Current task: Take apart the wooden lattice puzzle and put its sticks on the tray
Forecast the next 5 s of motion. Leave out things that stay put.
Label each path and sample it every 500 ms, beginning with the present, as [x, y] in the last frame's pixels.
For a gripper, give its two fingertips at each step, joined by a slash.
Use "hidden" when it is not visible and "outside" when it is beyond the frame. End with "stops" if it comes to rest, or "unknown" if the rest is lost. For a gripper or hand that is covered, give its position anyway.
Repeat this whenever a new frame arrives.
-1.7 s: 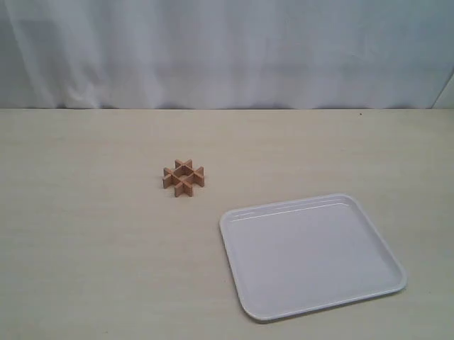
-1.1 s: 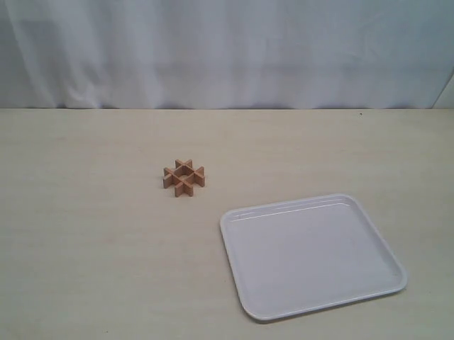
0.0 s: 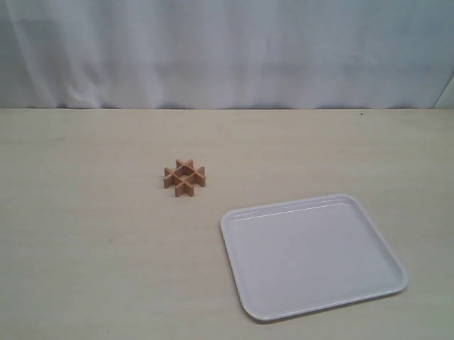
robot's right gripper: outside outside [392, 127]/[403, 131] [344, 111]/[354, 115] [259, 136]/[268, 134] [238, 152]/[240, 150] [220, 159]/[221, 158] [201, 175]/[210, 168] [202, 181]/[211, 174] [201, 187]/[209, 180] [205, 187]/[207, 185]

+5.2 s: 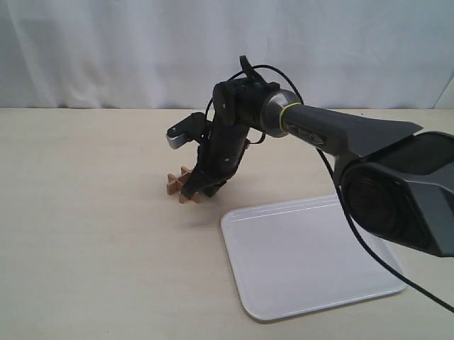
notched wooden stick: [196, 180] [201, 189] [201, 191] [201, 175] [201, 160] [226, 177] [266, 192] [323, 208] [354, 211] [345, 231] [345, 230]
notched wooden stick: [184, 188] [189, 199] stops
notched wooden stick: [194, 188] [200, 198] stops
notched wooden stick: [182, 180] [187, 191] stops
robot's right gripper: [209, 194]/[211, 192] [216, 206]/[218, 204] [215, 205]/[218, 203] [213, 188]/[216, 186] [214, 177]/[216, 175] [243, 201]/[246, 199] [278, 212]/[281, 209] [343, 230]/[346, 228] [371, 240]/[375, 239] [355, 252]/[358, 250] [340, 238]/[374, 229]

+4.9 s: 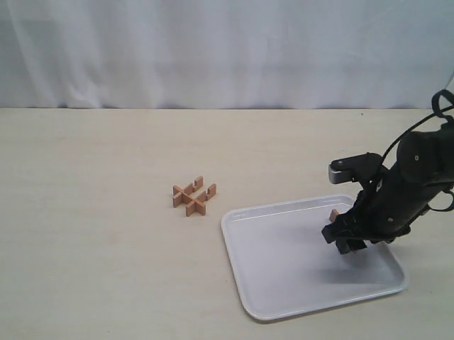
notched wooden stick: [189, 200] [189, 200] [189, 200] [189, 200] [189, 200] [189, 200] [190, 200] [190, 199] [191, 199] [191, 189] [191, 178]
robot's right gripper: [341, 250]/[371, 242] [330, 204]/[367, 201] [290, 176]/[313, 171] [240, 189]/[262, 177] [224, 193]/[233, 188] [212, 205]/[220, 200] [204, 213]/[212, 207] [199, 217]/[210, 210] [203, 216]/[206, 214] [203, 217]/[206, 215] [204, 210]/[207, 208]

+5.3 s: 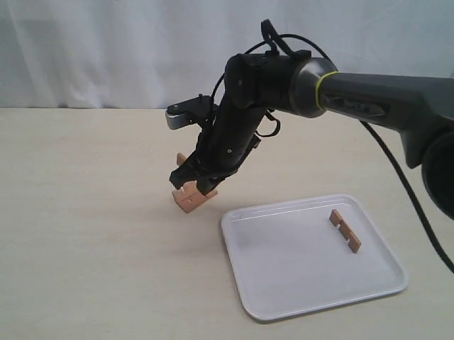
notched wooden stick: [191, 171] [230, 171] [282, 192] [312, 206] [323, 220] [323, 232] [320, 241] [313, 248] stops
robot's right gripper: [202, 192]/[205, 190] [237, 186]/[241, 184] [299, 216]/[303, 214] [331, 235]/[336, 232] [343, 244]/[347, 243] [318, 260]/[322, 259] [325, 264]/[329, 263] [311, 267]/[343, 262] [297, 220]/[330, 219] [255, 179]/[302, 168] [197, 186]/[244, 162]

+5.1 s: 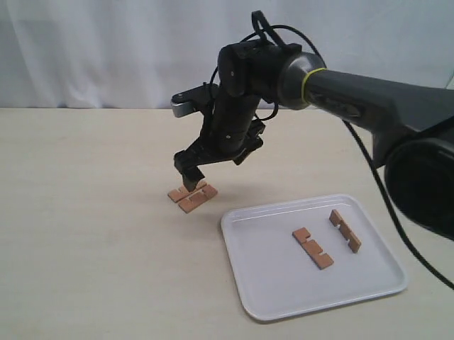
notched wooden stick: [198, 198] [198, 198] [198, 198] [199, 198] [199, 198] [199, 198] [200, 194] [197, 185] [224, 202] [262, 229] [264, 230]
robot's right gripper: [188, 188]/[234, 165] [178, 215]/[224, 191] [171, 206]/[217, 183] [178, 211]/[222, 187] [181, 214]/[225, 189] [177, 219]/[221, 193] [183, 216]/[216, 196] [182, 198]/[218, 179] [175, 192]/[217, 176] [243, 251]/[280, 223] [249, 243]/[287, 220]

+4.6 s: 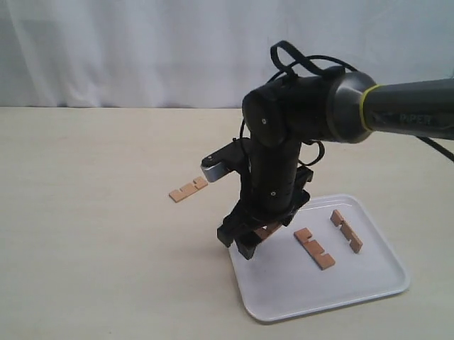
notched wooden stick: [189, 189] [189, 189] [189, 189] [189, 189] [189, 189] [189, 189] [189, 189] [189, 189] [191, 189] [199, 190] [231, 197]
robot's right gripper: [246, 254]/[282, 224] [245, 241]/[283, 220] [240, 238]/[284, 220] [233, 216]/[280, 199] [205, 181]/[252, 170] [192, 172]/[236, 156] [180, 190]/[224, 165] [166, 199]/[211, 175] [166, 202]/[210, 179] [174, 202]/[207, 184] [198, 189]/[237, 169]

